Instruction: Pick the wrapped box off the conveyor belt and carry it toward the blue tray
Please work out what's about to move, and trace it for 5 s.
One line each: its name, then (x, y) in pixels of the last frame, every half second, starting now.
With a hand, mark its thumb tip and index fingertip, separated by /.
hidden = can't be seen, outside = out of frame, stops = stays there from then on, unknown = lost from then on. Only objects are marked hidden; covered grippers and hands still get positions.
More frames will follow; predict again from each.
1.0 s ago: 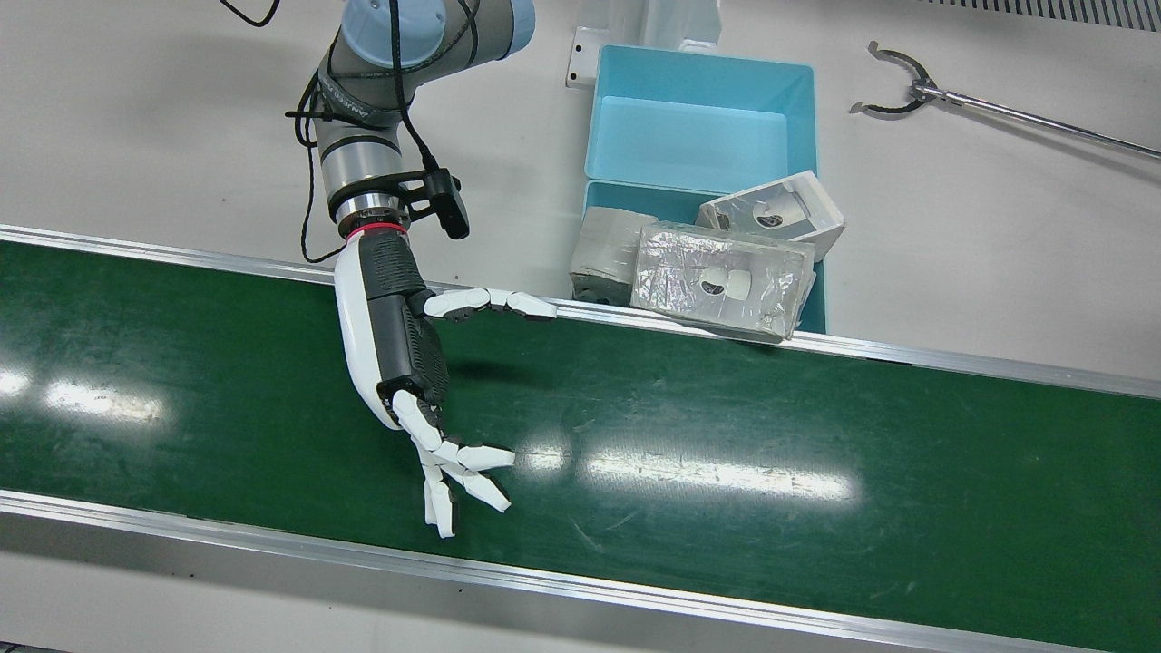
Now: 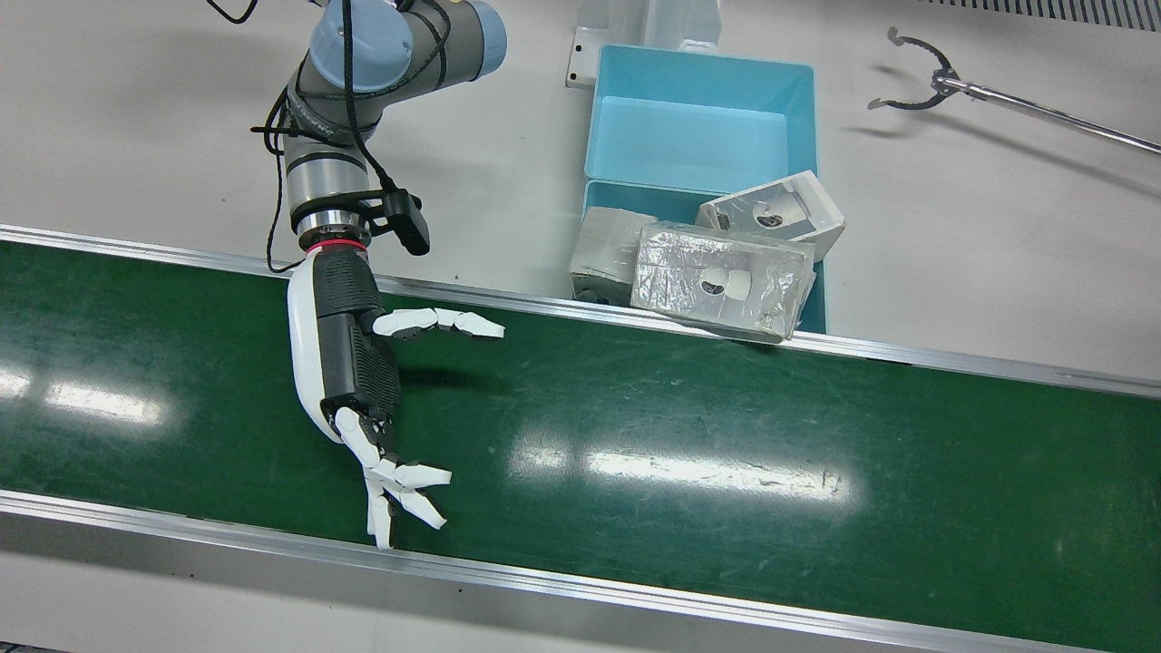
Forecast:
large wrapped box: hidden (1154, 502) (1118, 490) (1067, 475) (1005, 463) (924, 451) (841, 439) (757, 428) (670, 415) (594, 404) (524, 394)
small white printed box: (773, 223) (773, 223) (965, 145) (1105, 124) (1117, 203) (1119, 214) stops
shiny wrapped rectangular box: (722, 281) (722, 281) (749, 291) (763, 296) (754, 293) (837, 225) (937, 146) (1036, 67) (1047, 58) stops
small grey wrapped box: (613, 256) (613, 256) (623, 260) (629, 263) (628, 261) (630, 257) (632, 252) (635, 247) (1020, 160) (1151, 137) (1156, 146)
metal reacher tool: (1012, 103) (979, 192) hidden hidden (967, 301) (948, 291) (926, 278) (904, 266) hidden hidden hidden
five-fingered robot hand: (504, 332)/(450, 477) (492, 338)/(435, 483) (489, 339)/(431, 486) (490, 337)/(433, 486) (495, 331)/(441, 481) (495, 330)/(441, 478) (494, 330)/(438, 475) (493, 330)/(436, 472) (508, 326)/(452, 473) (507, 322)/(466, 468) (498, 317)/(478, 461)

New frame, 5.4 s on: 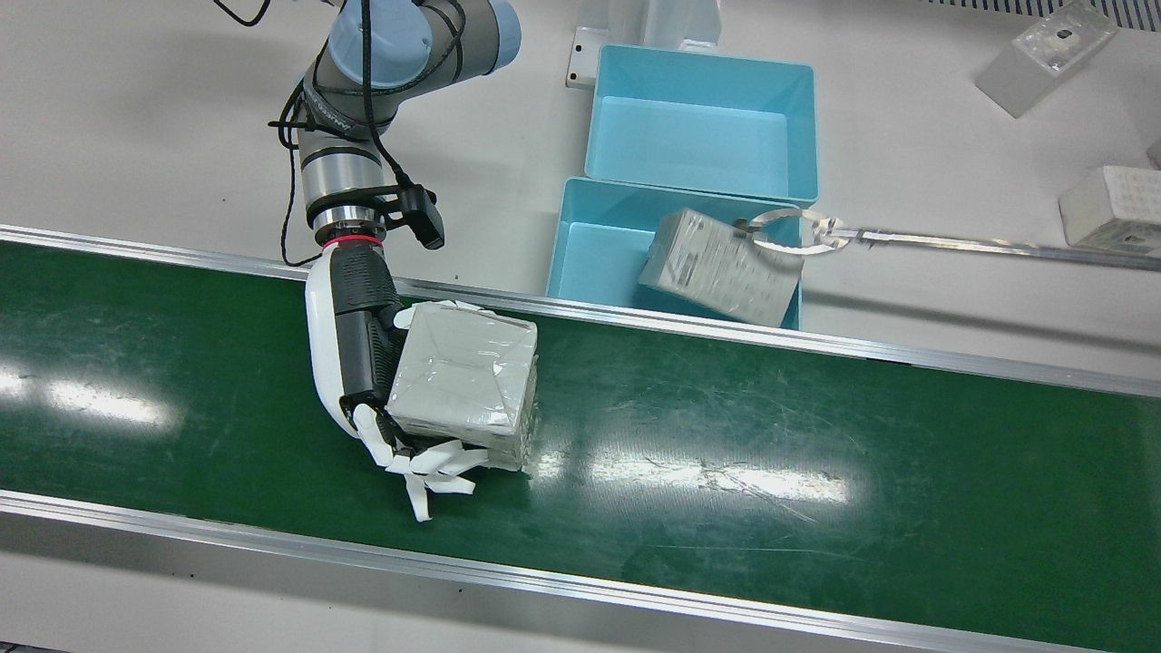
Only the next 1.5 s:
large wrapped box: (463, 385) (559, 277) (656, 169) (730, 144)
flat grey box with text: (720, 268) (695, 284) (670, 300) (666, 303)
metal reacher tool: (951, 243) (977, 254) (1004, 265) (1009, 269)
five-fingered robot hand: (490, 314)/(488, 455) (557, 215)/(577, 339) (623, 117)/(667, 223) (701, 88)/(737, 201)

